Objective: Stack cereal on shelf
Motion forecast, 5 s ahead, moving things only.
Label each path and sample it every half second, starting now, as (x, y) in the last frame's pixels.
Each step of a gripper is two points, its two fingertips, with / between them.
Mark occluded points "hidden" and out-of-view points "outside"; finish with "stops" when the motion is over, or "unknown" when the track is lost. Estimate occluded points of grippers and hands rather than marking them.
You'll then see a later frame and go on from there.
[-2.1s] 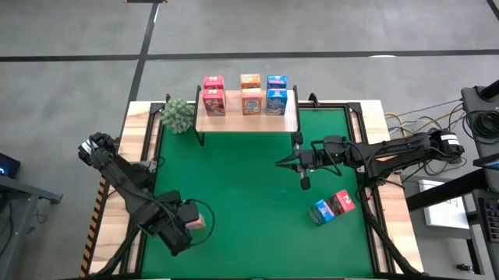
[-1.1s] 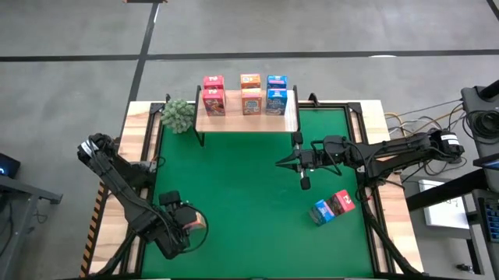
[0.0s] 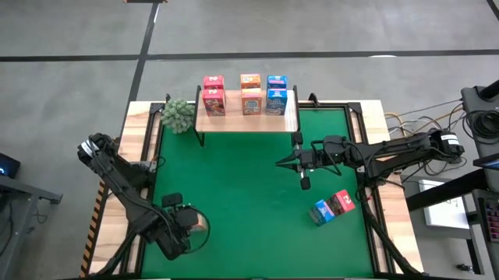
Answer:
orange cereal box: (195, 223) (215, 191) (236, 158) (249, 134) (252, 124) (253, 121) (253, 118) (252, 117) (251, 117) stops
robot's left gripper: (191, 219)/(192, 228) (213, 200)/(214, 209) (234, 158)/(234, 167) (241, 121)/(243, 129) (245, 118)/(247, 126) (248, 114)/(249, 122) (250, 111)/(252, 119) (249, 110)/(251, 119) (249, 109)/(252, 118) (248, 106)/(251, 118) (246, 101)/(249, 113)
robot's right gripper: (275, 165)/(275, 164) (284, 159)/(284, 159) (288, 161)/(288, 161) stops

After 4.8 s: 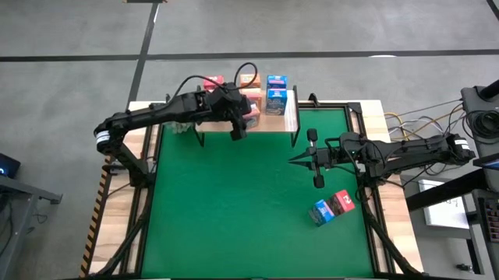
robot's left gripper: (248, 106)/(251, 118) (241, 100)/(244, 112) (233, 121)/(235, 129) (240, 117)/(240, 119) (237, 114)/(238, 116) (252, 97)/(253, 100) (259, 103)/(260, 105) stops

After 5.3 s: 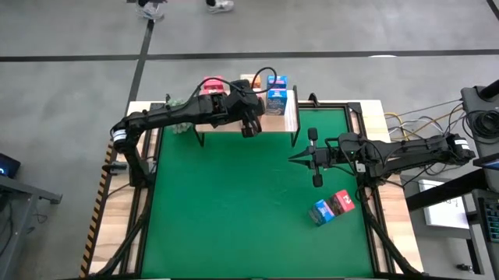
robot's left gripper: (258, 105)/(259, 107) (258, 104)/(259, 106) (236, 110)/(236, 113) (234, 113)/(234, 115) (241, 106)/(241, 108) (243, 102)/(244, 104) (266, 105)/(266, 107) (264, 106)/(264, 108) (262, 107)/(262, 110) (261, 107)/(262, 109) (257, 130)/(257, 133)

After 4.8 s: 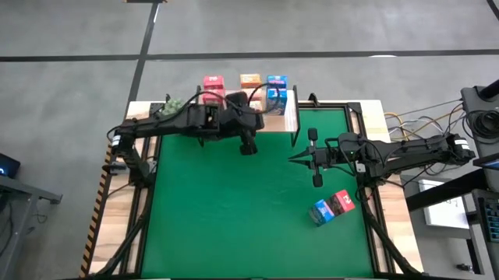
blue cereal box: (321, 212) (321, 212) (321, 212) (321, 212) (321, 212) (321, 212) (321, 212) (321, 212) (307, 205) (293, 197) (271, 161)
robot's left gripper: (259, 119)/(260, 121) (249, 143)/(250, 145) (228, 151)/(229, 153) (223, 152)/(224, 154) stops
robot's right gripper: (288, 160)/(288, 160) (287, 157)/(287, 157) (288, 164)/(288, 164) (285, 185)/(285, 185) (313, 210)/(314, 210) (318, 212)/(321, 209) (320, 218)/(331, 208) (319, 218)/(328, 209) (320, 217)/(326, 211) (300, 204)/(304, 198) (282, 166)/(284, 158)

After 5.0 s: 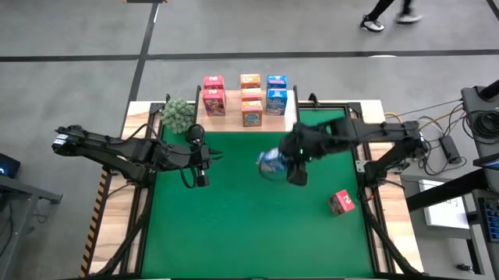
blue cereal box: (271, 161) (276, 120) (278, 114) stops
robot's left gripper: (223, 153)/(223, 155) (223, 153)/(223, 155) (223, 153)/(223, 155) (223, 152)/(224, 155) (223, 152)/(224, 154) (224, 152)/(224, 154) (224, 152)/(224, 154) (224, 152)/(224, 154) (224, 154)/(224, 156) (225, 159)/(226, 161) (226, 164)/(226, 166)
robot's right gripper: (282, 166)/(284, 158) (288, 129)/(288, 120) (288, 121)/(287, 113) (287, 120)/(286, 112) (285, 121)/(284, 111) (284, 120)/(284, 107) (283, 114)/(284, 101) (286, 112)/(286, 109) (287, 158)/(287, 158) (314, 195)/(314, 195) (341, 199)/(343, 197)

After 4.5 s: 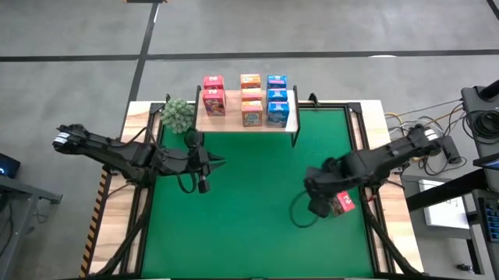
pink cereal box: (341, 203) (341, 203) (341, 203) (341, 203) (315, 202) (292, 194) (270, 183) (251, 180) (245, 177) stops
robot's left gripper: (225, 159)/(226, 161) (226, 164)/(226, 166) (226, 164)/(226, 166) (226, 163)/(226, 166) (229, 164)/(229, 166) (242, 174)/(242, 176) (243, 177)/(244, 183) (245, 175)/(248, 189) (244, 172)/(248, 186) (243, 166)/(247, 180) (246, 170)/(249, 182)
robot's right gripper: (314, 195)/(314, 195) (341, 199)/(343, 197) (338, 206)/(350, 198) (338, 206)/(348, 198) (329, 204)/(335, 199) (291, 195)/(293, 187) (279, 182)/(279, 173) (262, 183)/(260, 174) (255, 178)/(253, 169) stops

